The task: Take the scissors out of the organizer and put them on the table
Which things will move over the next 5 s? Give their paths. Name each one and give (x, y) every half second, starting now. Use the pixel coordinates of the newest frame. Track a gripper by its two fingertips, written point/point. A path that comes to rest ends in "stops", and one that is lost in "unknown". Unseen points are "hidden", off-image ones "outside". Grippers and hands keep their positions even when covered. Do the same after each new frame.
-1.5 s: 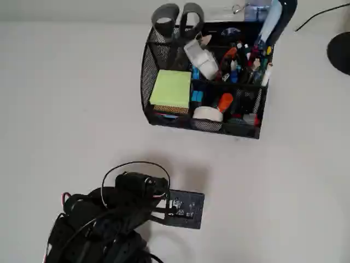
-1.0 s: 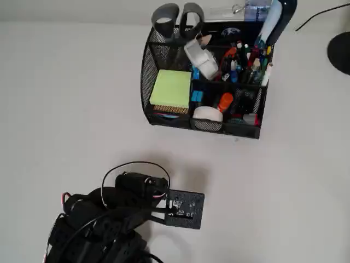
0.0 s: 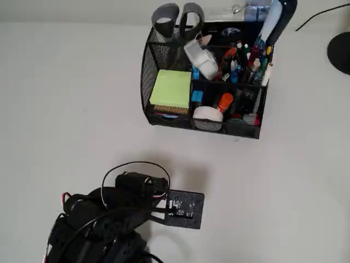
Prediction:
gray-handled scissors: (177, 32) (177, 32) (177, 32) (177, 32) (177, 32) (177, 31) (170, 35) (138, 54) (107, 74) (116, 145) (139, 147)
black robot gripper: (153, 180)/(151, 185) (154, 162)/(151, 172) (156, 145)/(150, 159) (147, 19)/(144, 57) (174, 0)/(167, 29) (179, 5)/(174, 25) (176, 11)/(173, 25) (143, 20)/(141, 41) (110, 28)/(108, 58) (134, 119)/(133, 145) (159, 119)/(156, 140)

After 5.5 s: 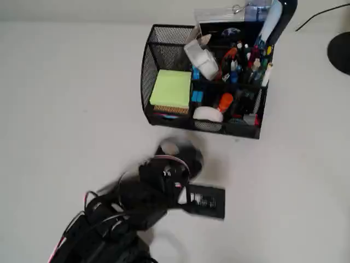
gray-handled scissors: (164, 163) (171, 164) (176, 165) stops
black robot gripper: (181, 148)/(178, 162) (180, 151)/(177, 165) (172, 158)/(170, 170) (142, 178)/(141, 184) stops

